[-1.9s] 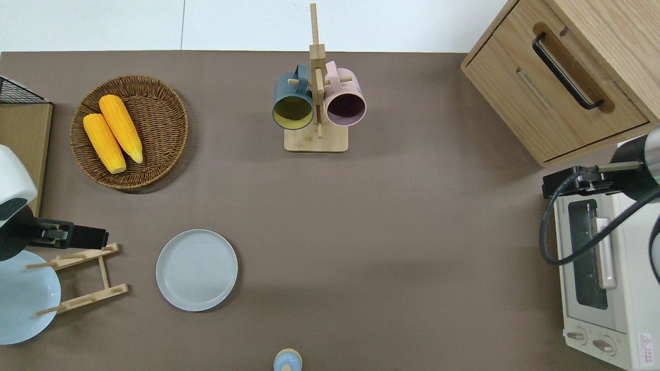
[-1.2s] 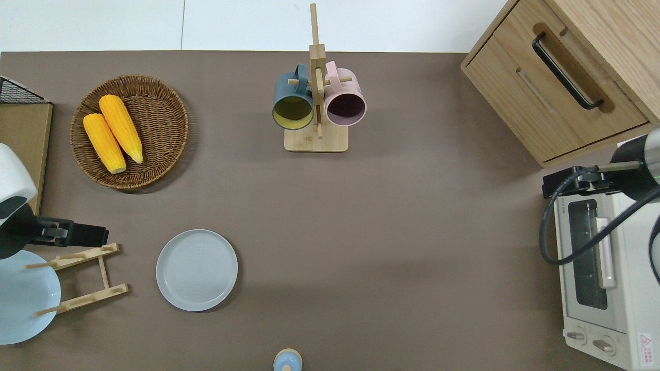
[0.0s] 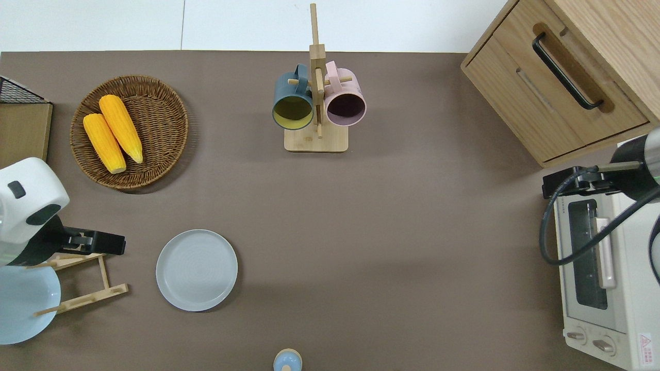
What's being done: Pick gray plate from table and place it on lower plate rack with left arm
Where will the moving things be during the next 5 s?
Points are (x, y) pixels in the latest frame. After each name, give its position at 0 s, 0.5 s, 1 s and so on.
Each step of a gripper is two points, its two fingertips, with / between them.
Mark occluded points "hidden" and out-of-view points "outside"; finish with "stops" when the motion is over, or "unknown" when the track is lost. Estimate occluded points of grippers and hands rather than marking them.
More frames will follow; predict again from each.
gray plate: (197, 270) (197, 270) (197, 270) (197, 270) (199, 270) (201, 270) (205, 268) (210, 263) (206, 263) (192, 265) (167, 270)
robot's left gripper: (137, 253)/(87, 250) (159, 257)/(116, 255) (174, 262)/(135, 261) (183, 260)/(146, 258) (190, 258)/(155, 256) (185, 255)/(169, 254) (180, 255)/(176, 255) (179, 254)/(178, 254) (172, 257)/(171, 257) (153, 258)/(152, 258) (114, 263)/(113, 263)

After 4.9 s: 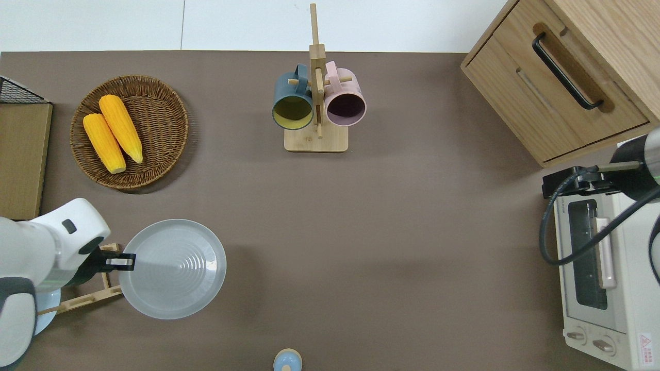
gray plate: (173, 269) (129, 274) (85, 273) (49, 273) (43, 276) hidden hidden hidden (60, 275) (65, 276) (71, 277)
robot's left gripper: (121, 263)/(120, 263) (80, 269)/(79, 269) (32, 267)/(31, 267) outside outside outside outside (6, 282)/(5, 282) (14, 288)/(13, 289) (25, 295)/(24, 295) (29, 295)/(28, 295)

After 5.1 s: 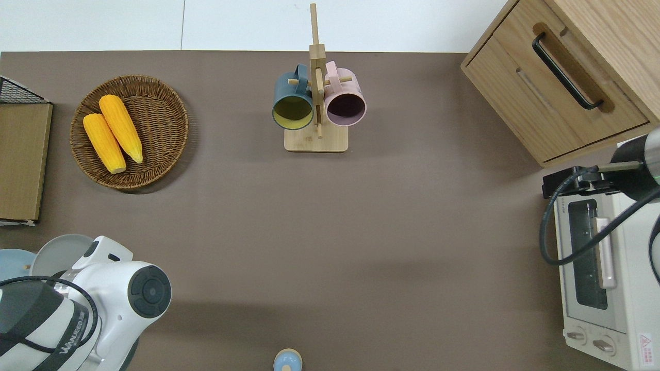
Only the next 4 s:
robot's left gripper: (33, 294)/(26, 296) (57, 287)/(7, 303) (62, 274)/(6, 292) (77, 263)/(13, 283) (129, 253)/(66, 274) (165, 258)/(102, 270) (171, 239)/(112, 239) (159, 225)/(100, 226) (135, 223)/(79, 217)

